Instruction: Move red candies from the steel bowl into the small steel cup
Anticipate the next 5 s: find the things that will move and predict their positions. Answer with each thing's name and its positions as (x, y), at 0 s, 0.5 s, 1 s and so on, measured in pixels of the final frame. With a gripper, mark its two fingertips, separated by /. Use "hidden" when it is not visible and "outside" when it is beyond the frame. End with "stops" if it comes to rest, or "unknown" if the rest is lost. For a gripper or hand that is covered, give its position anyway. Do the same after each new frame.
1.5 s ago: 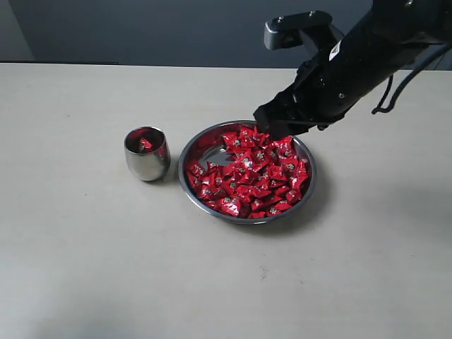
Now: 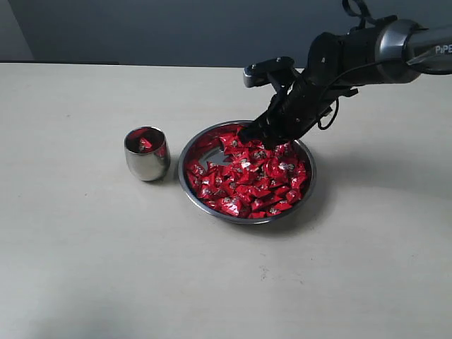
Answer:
red wrapped candy: (258, 154) (218, 146) (178, 138) (146, 133) (151, 141) (155, 145) stops
robot's right gripper: (266, 147)/(267, 146) (253, 116)/(254, 116) (160, 106)/(161, 106) (142, 125)/(143, 125) (138, 126)/(153, 124) (172, 102)/(198, 91) (261, 90)/(288, 81) (291, 82)/(320, 72) (293, 77)/(322, 67) (294, 99)/(323, 89) (271, 140)/(297, 136)

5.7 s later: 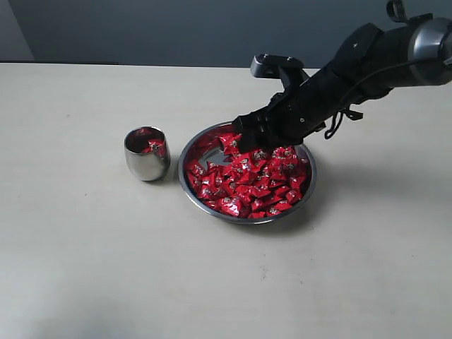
red wrapped candy: (244, 163) (245, 165) (246, 167) (234, 129) (158, 121) (151, 132) (144, 143) stops
robot's right gripper: (237, 149)/(260, 147) (227, 161)/(249, 157) (238, 162)/(248, 160) (218, 122)/(229, 121) (141, 113)/(153, 112) (138, 133)/(150, 132) (133, 119)/(156, 117) (241, 137)/(261, 134) (256, 164)/(276, 159) (263, 168)/(282, 162) (268, 177)/(279, 175)

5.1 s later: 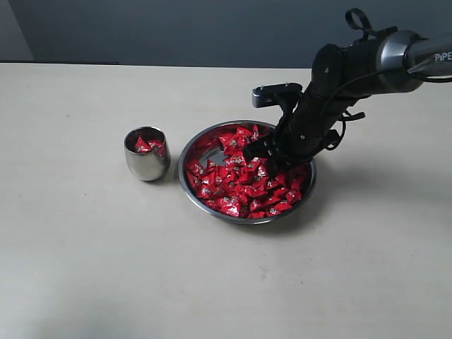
red wrapped candy: (278, 175) (245, 139) (187, 122) (145, 126) (149, 135) (145, 136) stops
robot's right gripper: (269, 174)/(278, 172) (257, 142)/(267, 141) (152, 95)/(163, 96) (131, 123)/(141, 123) (136, 123)/(145, 123) (135, 125)/(156, 123) (196, 100)/(216, 98) (248, 121)/(269, 117) (274, 143)/(296, 136) (292, 152)/(315, 144) (287, 142)/(310, 135)

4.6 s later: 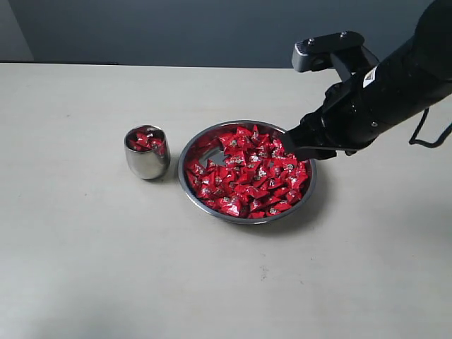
red wrapped candy: (245, 177) (245, 177) (245, 177) (245, 177) (244, 174) (230, 152) (171, 126) (150, 123) (154, 136) stops
robot's right gripper: (294, 156)/(317, 148) (281, 146)/(304, 139) (246, 157)/(266, 153) (233, 169)/(252, 166) (244, 177)/(247, 176) (240, 144)/(241, 144) (165, 107)/(166, 107) (140, 131)/(156, 129) (200, 91)/(223, 89) (230, 139)/(252, 136) (221, 161)/(242, 161)

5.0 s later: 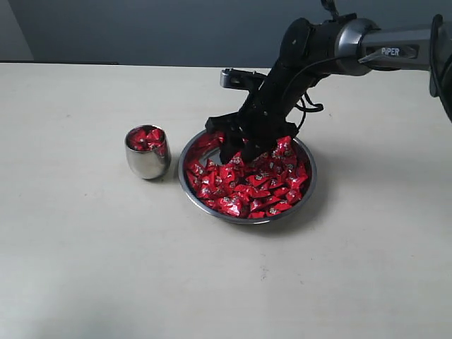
red wrapped candy: (234, 160) (233, 159) (230, 162) (225, 112) (144, 132) stops
robot's right gripper: (221, 161)/(242, 161) (221, 155)/(243, 156) (222, 162)/(230, 163) (215, 113)/(224, 114) (136, 128)/(145, 127) (132, 137)/(149, 134) (149, 109)/(168, 103) (173, 91)/(192, 84) (174, 81)/(194, 73) (176, 74)/(196, 66) (190, 70)/(210, 63)

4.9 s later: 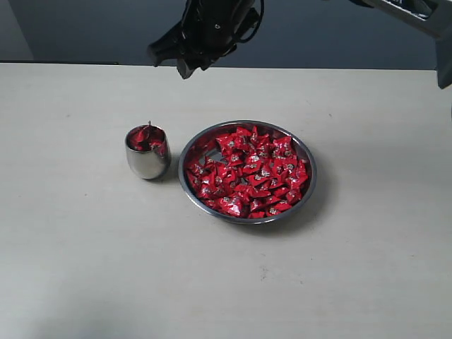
red wrapped candy: (257, 180) (257, 180) (257, 180) (257, 180) (257, 180) (257, 180) (257, 180) (257, 180) (255, 180) (245, 170) (199, 122)
robot's right gripper: (182, 74)/(202, 66) (239, 35)/(260, 31) (313, 4)/(335, 2) outside (295, 15)/(316, 15) (305, 36)/(326, 33) (289, 79)/(308, 78) (280, 130)/(297, 131) (245, 167)/(261, 165) (250, 183)/(258, 181) (205, 123)/(214, 123)

